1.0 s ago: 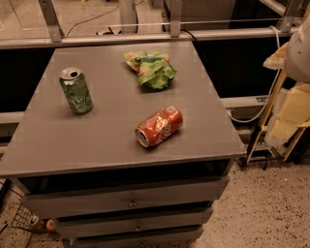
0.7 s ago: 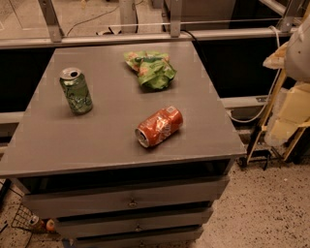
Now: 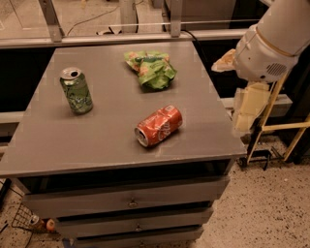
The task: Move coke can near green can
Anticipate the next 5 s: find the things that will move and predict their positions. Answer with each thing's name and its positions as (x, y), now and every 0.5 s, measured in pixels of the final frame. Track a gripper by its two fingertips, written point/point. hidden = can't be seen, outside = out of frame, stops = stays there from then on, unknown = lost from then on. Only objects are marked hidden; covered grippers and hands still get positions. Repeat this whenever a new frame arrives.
red coke can: (159, 126) (159, 126) (159, 126) (157, 128) (155, 129) (153, 125) (153, 114) (147, 104) (128, 96) (113, 96) (101, 100)
robot gripper: (212, 69)/(237, 135) (182, 75)/(214, 133) (165, 83)/(201, 138) (162, 95)/(190, 137) (158, 107)/(179, 136) (156, 111)/(172, 132) (157, 101)/(173, 121) (151, 91)/(167, 112) (132, 83)/(148, 104) (116, 83)/(133, 103) (104, 85)/(120, 105)

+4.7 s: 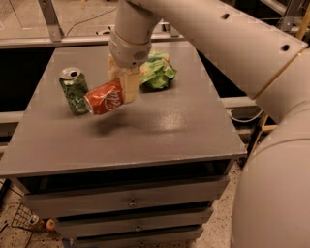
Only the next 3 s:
red coke can: (108, 96) (97, 101) (92, 105) (90, 107) (88, 106) stops
robot gripper: (111, 82)/(127, 102) (100, 87)/(116, 106) (95, 90)/(111, 109) (93, 93)/(109, 112) (91, 92)/(107, 111) (90, 85)/(111, 110) (94, 65)/(132, 109)

